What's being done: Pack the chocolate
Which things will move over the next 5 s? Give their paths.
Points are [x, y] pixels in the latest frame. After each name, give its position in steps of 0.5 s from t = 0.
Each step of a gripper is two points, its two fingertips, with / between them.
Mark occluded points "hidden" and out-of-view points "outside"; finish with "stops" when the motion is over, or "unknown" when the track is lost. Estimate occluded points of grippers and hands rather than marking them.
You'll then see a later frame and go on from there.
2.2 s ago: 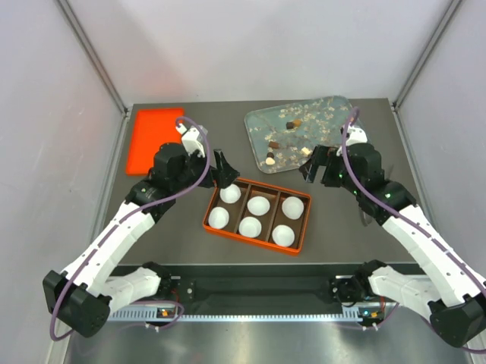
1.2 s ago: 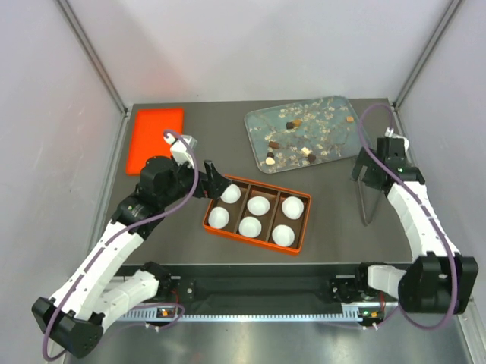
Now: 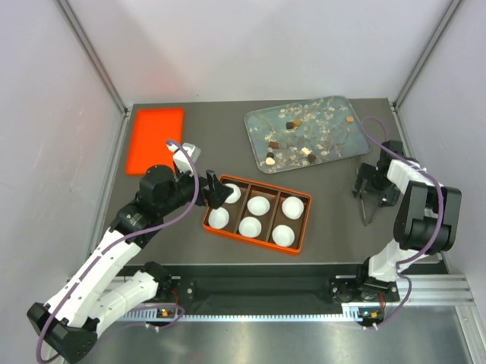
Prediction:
metal tongs: [371, 191] [371, 191] [369, 190] [375, 181] [365, 167] [343, 157] [326, 151] [320, 152] [316, 153] [317, 156] [316, 159]
robot's right gripper: [356, 197]/[380, 205] [355, 196]/[379, 203] [358, 195]/[375, 200] [368, 187]/[384, 192] [360, 172]/[375, 175] [330, 168]/[344, 167] [323, 155]/[335, 154] [318, 157]/[329, 154] [314, 163]/[324, 159] [316, 164]/[324, 161] [317, 166]/[323, 164]

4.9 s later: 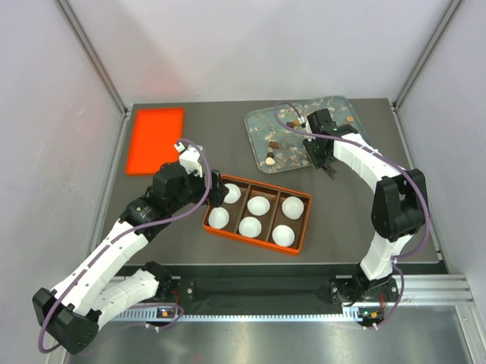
metal tongs: [317, 159] [302, 156] [267, 167] [250, 191] [252, 201] [253, 202] [251, 200] [272, 185] [300, 168] [318, 160] [320, 163]
robot's left gripper: [202, 183]/[227, 189] [191, 178]/[217, 183] [184, 177]/[209, 183] [174, 175]/[201, 179] stops
robot's right gripper: [317, 167]/[323, 164] [301, 160]/[307, 158] [262, 173]/[267, 171] [248, 200]/[253, 198] [249, 206]/[254, 204] [250, 207]/[256, 205] [248, 207]/[256, 204] [248, 197]/[255, 194] [287, 170]/[296, 167] [319, 166]/[330, 165] [317, 172]/[329, 171]

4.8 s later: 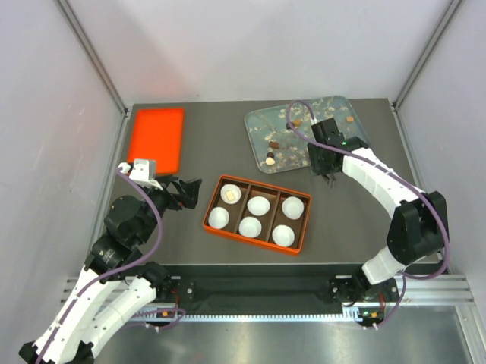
metal tongs: [320, 163] [319, 164] [319, 167] [318, 167] [308, 173] [281, 192] [255, 212] [245, 221] [242, 219] [255, 200] [289, 163]
robot's right gripper: [318, 172]/[329, 170] [317, 174]/[328, 172] [316, 175]/[326, 173] [317, 175]/[324, 174] [306, 173]/[313, 171] [264, 200]/[270, 197] [247, 223]/[252, 219] [243, 227]/[249, 223] [240, 224]/[247, 219] [243, 213]/[251, 208] [293, 166]/[303, 163]

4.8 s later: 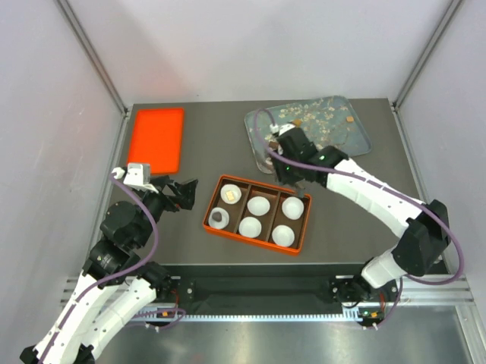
metal tongs: [283, 173] [304, 142] [304, 138] [302, 136] [303, 137] [302, 153] [300, 172] [286, 198] [278, 212] [280, 217] [281, 216]
caramel-coloured chocolate: [297, 122] hidden hidden hidden hidden hidden [282, 152] [263, 177] [254, 194] [257, 200] [257, 204]
robot's right gripper: [278, 178]/[286, 175] [302, 151]/[311, 148] [306, 147]/[314, 145] [301, 143]/[309, 142] [303, 142]/[309, 140] [313, 156]/[319, 155] [299, 176]/[305, 174] [282, 205]/[288, 202] [277, 218]/[283, 215] [280, 222]/[287, 218] [280, 222]/[288, 218]

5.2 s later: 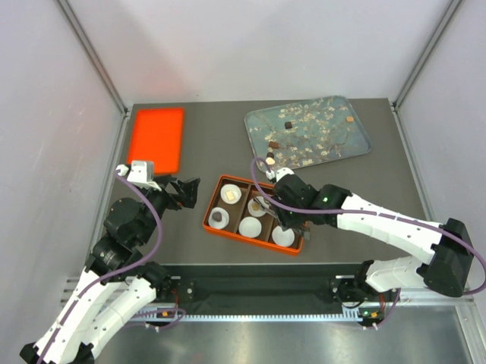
metal tongs: [282, 216] [281, 202] [293, 169] [299, 143] [294, 133] [299, 133] [297, 137] [296, 140] [300, 143] [301, 166] [282, 210]
dark square chocolate: [289, 125] [289, 125] hidden hidden hidden hidden hidden hidden hidden hidden [254, 192]
robot's right gripper: [280, 222]/[289, 217] [279, 206]/[288, 201] [301, 166]/[310, 162] [298, 150]/[307, 146] [292, 142]/[301, 139] [298, 141]/[307, 138] [293, 146]/[302, 143] [293, 145]/[300, 143] [302, 152]/[307, 150] [297, 171]/[303, 169] [281, 216]/[286, 213]

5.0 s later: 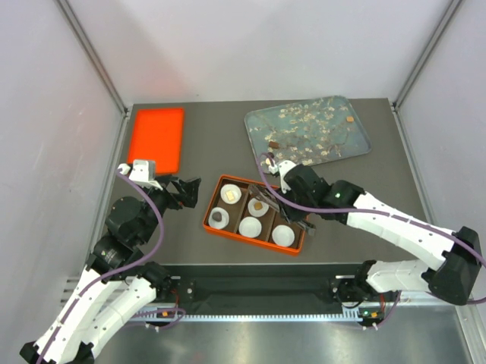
metal tongs: [282, 209] [279, 233] [281, 236] [280, 236] [278, 233] [292, 190] [300, 162] [297, 153] stops
dark square chocolate: [254, 191] [249, 216] [251, 222] [252, 226] stops
robot's right gripper: [282, 215]/[287, 211] [279, 238]/[284, 234] [280, 243]/[286, 238] [279, 243]/[286, 237] [276, 240]/[284, 233] [290, 196]/[299, 191] [301, 169]/[310, 165] [296, 161]/[304, 156] [291, 160]/[299, 155] [290, 159]/[296, 155] [295, 158]/[300, 155]

